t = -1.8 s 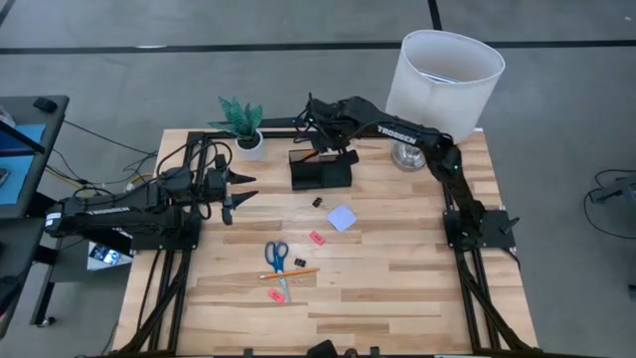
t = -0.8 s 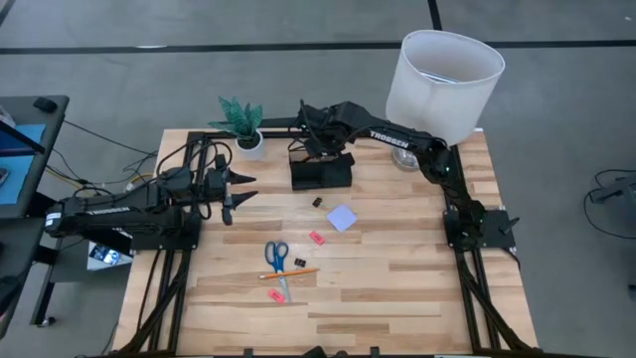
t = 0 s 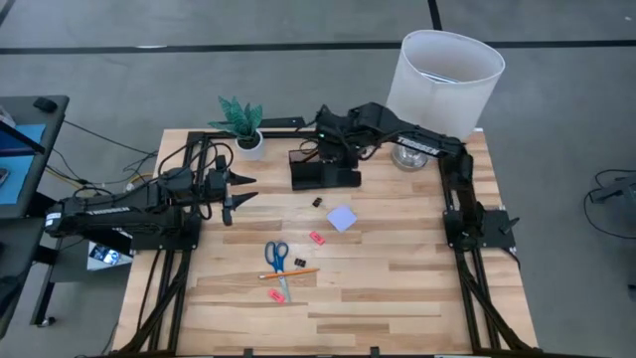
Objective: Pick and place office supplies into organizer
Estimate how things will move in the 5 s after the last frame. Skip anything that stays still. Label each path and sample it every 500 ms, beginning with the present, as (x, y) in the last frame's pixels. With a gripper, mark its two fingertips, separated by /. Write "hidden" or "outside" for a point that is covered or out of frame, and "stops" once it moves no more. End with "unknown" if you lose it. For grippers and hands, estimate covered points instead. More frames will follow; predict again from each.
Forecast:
robot's left gripper: (256, 180)/(258, 192) (256, 195)/(256, 205) (252, 219)/(252, 229) (249, 229)/(249, 239) (252, 247)/(251, 258) (259, 263)/(259, 274) (256, 275)/(256, 286) (254, 269)/(254, 280) (255, 270)/(255, 281) stops
robot's right gripper: (342, 163)/(343, 159) (363, 196)/(363, 192) (371, 227)/(371, 222) (366, 239)/(367, 235) (370, 234)/(372, 230) (366, 240)/(367, 236) (362, 242)/(364, 238) stops

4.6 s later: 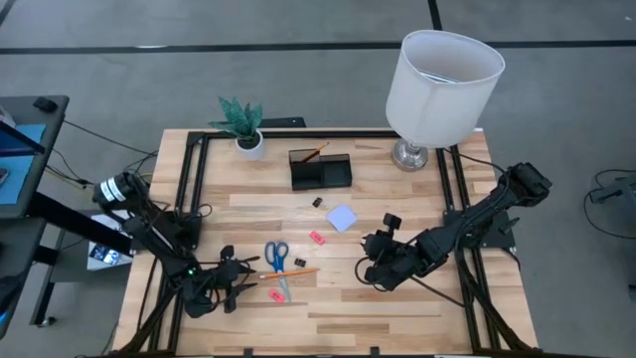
robot's left gripper: (257, 273)/(257, 284) (259, 273)/(260, 284) (262, 273)/(263, 283) (265, 271)/(265, 282) (266, 270)/(266, 281) (267, 272)/(266, 279) stops

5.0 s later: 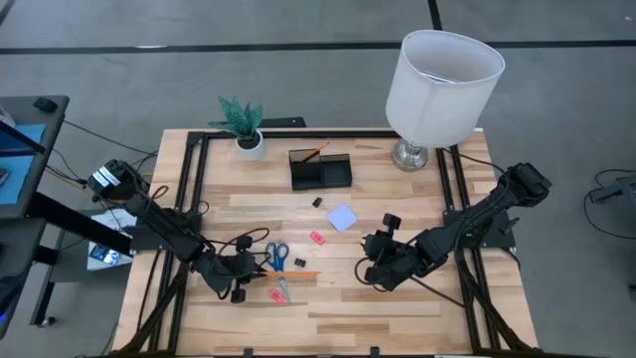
orange pencil: (289, 273) (288, 246) (288, 219) (286, 190) (284, 161) (288, 152) (292, 150) (294, 151) (294, 152) (296, 153) (299, 154)
robot's left gripper: (268, 273)/(267, 275) (268, 252)/(268, 254) (265, 222)/(265, 224) (265, 189)/(265, 191) (260, 158)/(260, 160) (262, 149)/(262, 151) (264, 150)/(264, 151) (266, 149)/(265, 150) (271, 146)/(271, 147) (276, 149)/(275, 150) (283, 146)/(281, 147)

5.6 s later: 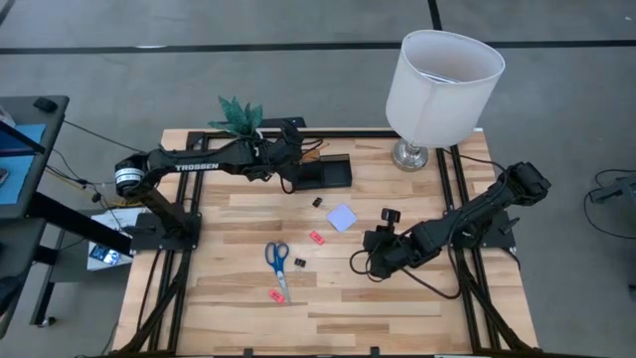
robot's left gripper: (288, 145)/(284, 149) (288, 142)/(282, 149) (285, 140)/(279, 147) (286, 141)/(279, 148) (284, 139)/(278, 146) (280, 143)/(274, 150) (277, 142)/(270, 149) (270, 149)/(267, 159) (264, 199)/(262, 210) (254, 222)/(249, 231) (262, 235)/(254, 242)
robot's right gripper: (368, 240)/(369, 236) (368, 242)/(369, 237) (368, 242)/(369, 237) (368, 242)/(369, 237) (368, 242)/(369, 237) (368, 242)/(369, 238) (367, 242)/(368, 238) (367, 242)/(368, 238) (356, 237)/(358, 233) stops

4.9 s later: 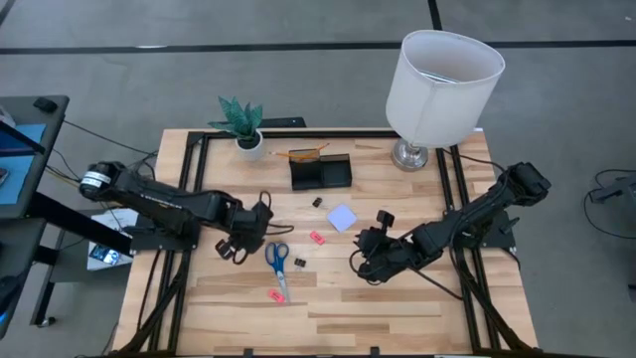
robot's left gripper: (261, 234)/(253, 241) (264, 240)/(255, 244) (269, 246)/(259, 249) (270, 250)/(261, 253) stops

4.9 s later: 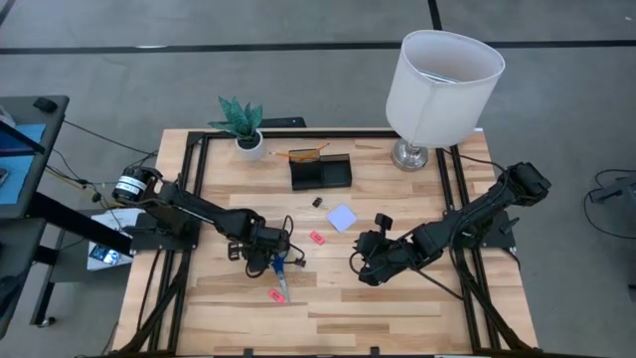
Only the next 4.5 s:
blue-handled scissors: (279, 266) (279, 266) (278, 266) (279, 266) (280, 266) (277, 265) (276, 265) (279, 260) (292, 239) (299, 206)
robot's left gripper: (270, 254)/(260, 255) (270, 255)/(260, 257) (268, 254)/(261, 255) (265, 255)/(263, 255) (264, 255)/(263, 255) (261, 252)/(260, 253) (259, 252)/(257, 253) (262, 249)/(261, 250) (274, 225)/(272, 226) (281, 192)/(280, 193)

